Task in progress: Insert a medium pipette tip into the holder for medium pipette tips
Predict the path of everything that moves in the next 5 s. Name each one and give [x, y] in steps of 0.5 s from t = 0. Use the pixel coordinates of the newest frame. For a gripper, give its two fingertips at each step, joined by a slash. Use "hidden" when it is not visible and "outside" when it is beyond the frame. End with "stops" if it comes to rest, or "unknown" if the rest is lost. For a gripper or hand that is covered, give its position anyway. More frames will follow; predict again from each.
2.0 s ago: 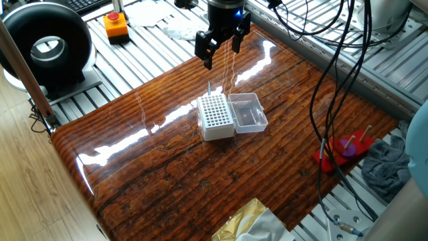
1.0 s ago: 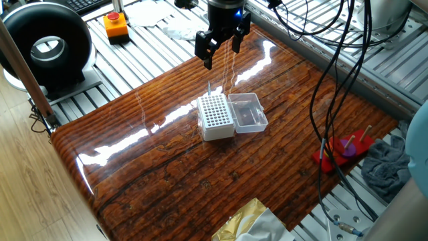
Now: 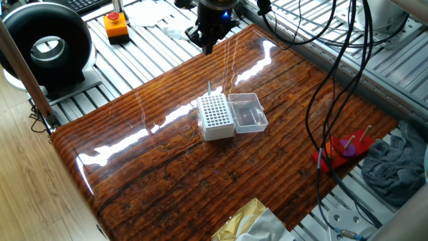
gripper: [206, 52]/[207, 52] [204, 51]/[205, 51] [195, 46]/[196, 46] [182, 38]/[183, 38] [193, 39]/[193, 40] [204, 52]/[205, 52] [211, 60]/[212, 60] [215, 62]/[215, 62] [215, 64]/[216, 64] [215, 65]/[216, 65] [219, 67]/[219, 67]

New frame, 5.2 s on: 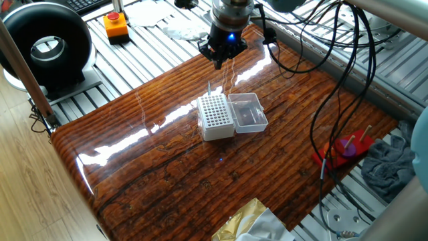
gripper: [218, 66]/[218, 66] [213, 63]/[213, 63] [211, 63]/[211, 63] [203, 64]/[204, 64] [197, 69]/[198, 69] [197, 71]/[197, 71] [194, 68]/[195, 68] [200, 68]/[201, 68] [204, 72]/[204, 72] [200, 75]/[201, 75] [200, 77]/[200, 77]

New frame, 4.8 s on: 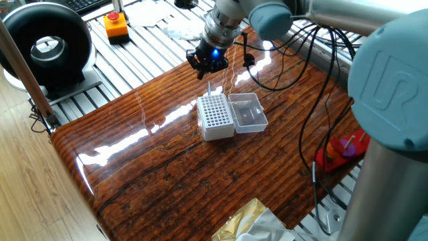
gripper: [200, 76]/[200, 76] [203, 80]/[203, 80] [208, 82]/[208, 83] [210, 82]/[210, 82] [211, 82]/[212, 82] [211, 86]/[211, 86] [210, 89]/[211, 89] [215, 91]/[215, 91] [221, 88]/[222, 88] stops

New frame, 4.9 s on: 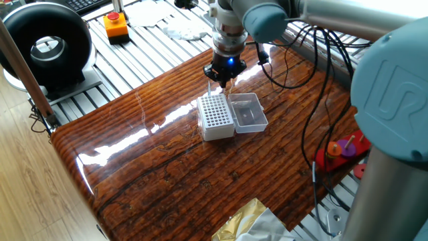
gripper: [223, 85]/[223, 85] [219, 87]/[219, 87] [212, 88]/[213, 88] [211, 90]/[211, 90] [217, 89]/[219, 89] [214, 88]/[223, 85] [208, 88]/[223, 84] [204, 85]/[224, 81] [206, 86]/[219, 83] [207, 85]/[218, 83] [205, 84]/[215, 83]

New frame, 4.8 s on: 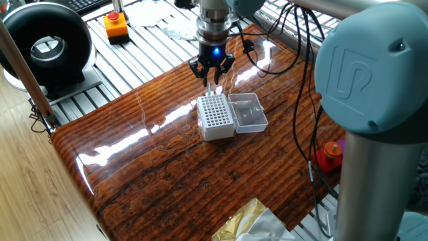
gripper: [206, 84]/[217, 83] [205, 84]/[214, 82] [202, 76]/[207, 76] [200, 72]/[204, 72] [197, 73]/[201, 73] [199, 73]/[203, 74] [203, 78]/[206, 78] [204, 81]/[208, 81] stops

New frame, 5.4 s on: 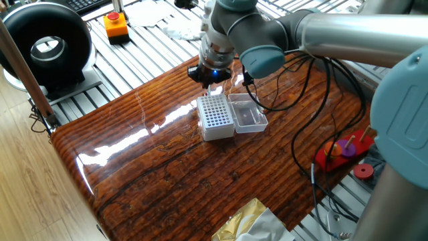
gripper: [204, 85]/[208, 86] [204, 87]/[211, 88] [204, 89]/[212, 89] [205, 89]/[213, 89] [206, 90]/[214, 90] [206, 91]/[214, 91] [206, 91]/[214, 91] [207, 92]/[213, 92] [208, 92]/[213, 92] stops

